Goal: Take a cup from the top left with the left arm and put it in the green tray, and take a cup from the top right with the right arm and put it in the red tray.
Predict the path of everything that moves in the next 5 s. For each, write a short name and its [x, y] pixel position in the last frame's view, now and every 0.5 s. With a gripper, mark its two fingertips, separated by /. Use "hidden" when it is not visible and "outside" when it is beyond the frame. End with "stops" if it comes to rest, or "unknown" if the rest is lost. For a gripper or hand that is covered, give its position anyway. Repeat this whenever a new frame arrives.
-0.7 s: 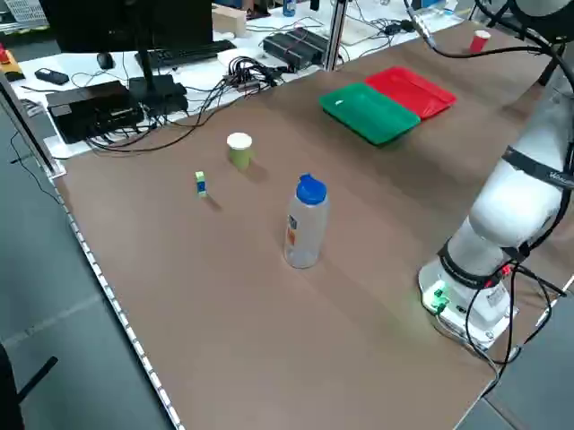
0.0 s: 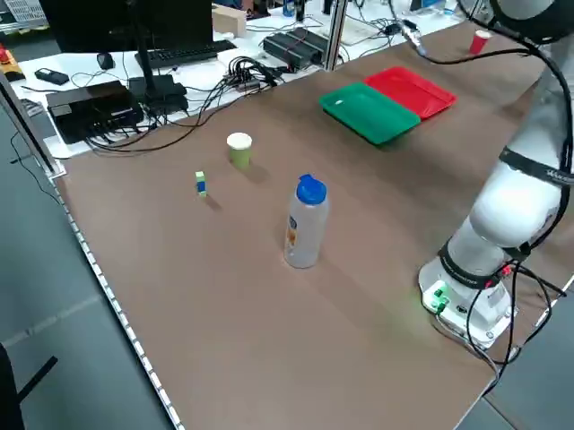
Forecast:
green paper cup: [239, 150] [239, 150] [239, 150] [239, 150] [239, 150] [248, 146] [292, 125] [337, 105] [372, 90] [366, 102] [364, 106]
red paper cup: [480, 42] hidden hidden hidden hidden hidden hidden hidden hidden [428, 58] [420, 69]
left gripper: [300, 21]/[326, 13] [277, 61]/[301, 52] [255, 100]/[276, 91] [237, 132]/[255, 124] [241, 138]/[251, 132] [253, 138]/[256, 135] [297, 117]/[300, 114] [341, 96]/[344, 94] [375, 82]/[377, 80] [369, 95]/[372, 93] [366, 91]/[380, 83]
right gripper: outside outside outside [474, 26]/[494, 32] [478, 30]/[490, 34] [481, 33]/[486, 35] [479, 28]/[483, 29] [476, 22]/[481, 24] [468, 22]/[473, 24] [436, 45]/[440, 47] [422, 60]/[427, 63]

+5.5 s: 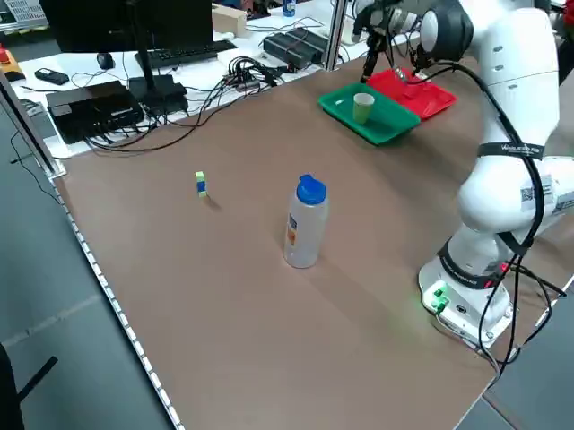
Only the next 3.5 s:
left gripper: [363, 82]/[392, 68] [340, 61]/[367, 49] [318, 40]/[342, 29] [300, 22]/[322, 13] outside outside outside outside
right gripper: [413, 74]/[419, 77] [412, 65]/[422, 69] [411, 56]/[426, 61] [411, 48]/[429, 55] outside outside outside outside

